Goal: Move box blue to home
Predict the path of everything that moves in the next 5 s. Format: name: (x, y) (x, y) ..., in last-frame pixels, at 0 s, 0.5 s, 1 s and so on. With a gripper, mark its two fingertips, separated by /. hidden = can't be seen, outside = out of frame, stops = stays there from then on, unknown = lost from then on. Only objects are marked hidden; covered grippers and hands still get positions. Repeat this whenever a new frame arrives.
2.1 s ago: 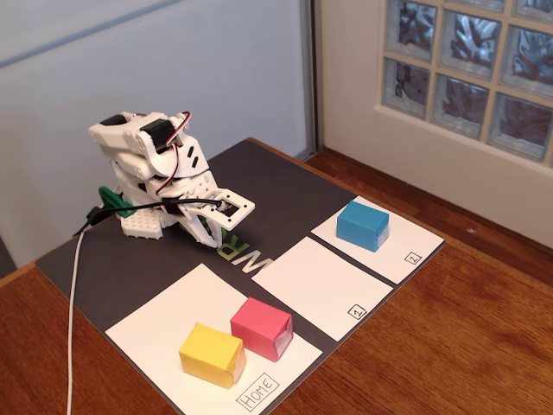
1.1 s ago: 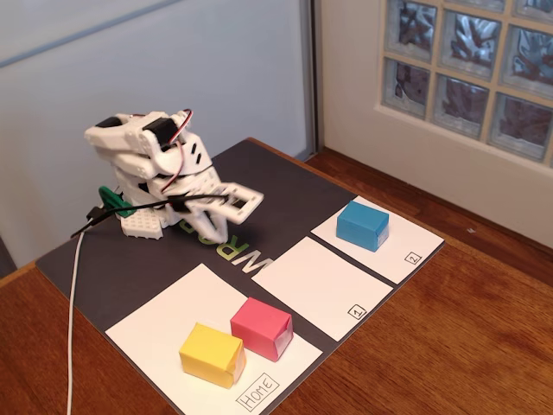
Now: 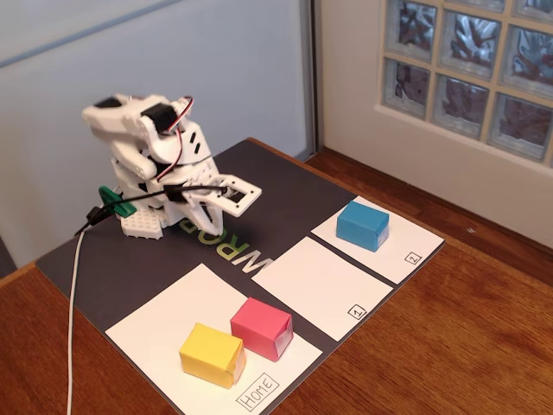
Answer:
blue box: (363, 226) (363, 226) (363, 226) (363, 226) (363, 226) (363, 226) (363, 226) (363, 226) (363, 227) (360, 230) (346, 216)
gripper: (219, 235)/(219, 235) (264, 201)/(264, 201) (325, 168)/(324, 169) (357, 181)/(355, 183) (367, 193)/(359, 202) (368, 192)/(351, 215) (367, 209)/(351, 231) (368, 223)/(353, 244) (369, 228)/(356, 245) (363, 229)/(353, 246) (359, 221)/(349, 238)

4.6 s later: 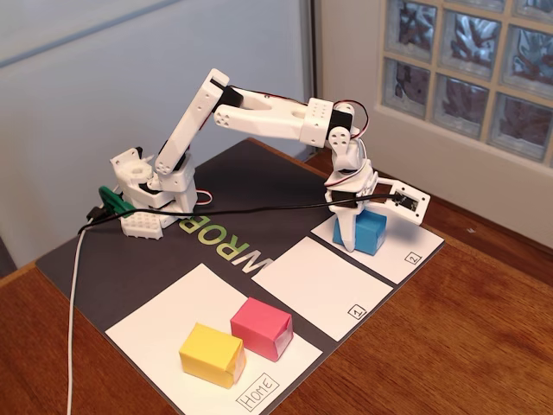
blue box: (359, 230) (342, 212) (325, 195) (283, 186) (232, 190) (196, 223) (160, 255) (148, 277) (151, 292) (154, 308) (157, 317)
gripper: (361, 230)/(352, 246) (356, 217)/(346, 234) (331, 197)/(317, 214) (290, 187)/(271, 203) (246, 193)/(218, 206) (191, 231)/(161, 235) (167, 266)/(137, 268) (165, 278)/(136, 279) (168, 294)/(140, 296) (175, 311)/(147, 313) (180, 326)/(152, 328)

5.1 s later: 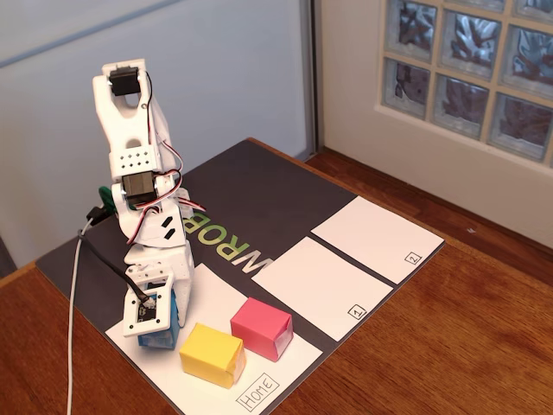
gripper: (180, 327)/(152, 329) (178, 328)/(150, 331) (176, 327)/(138, 332) (173, 325)/(130, 331) (158, 323)/(116, 328) (190, 295)/(148, 307) (256, 245)/(234, 259) (245, 221)/(243, 223) (225, 217)/(225, 217) (216, 243)/(216, 243) (217, 247)/(217, 247)

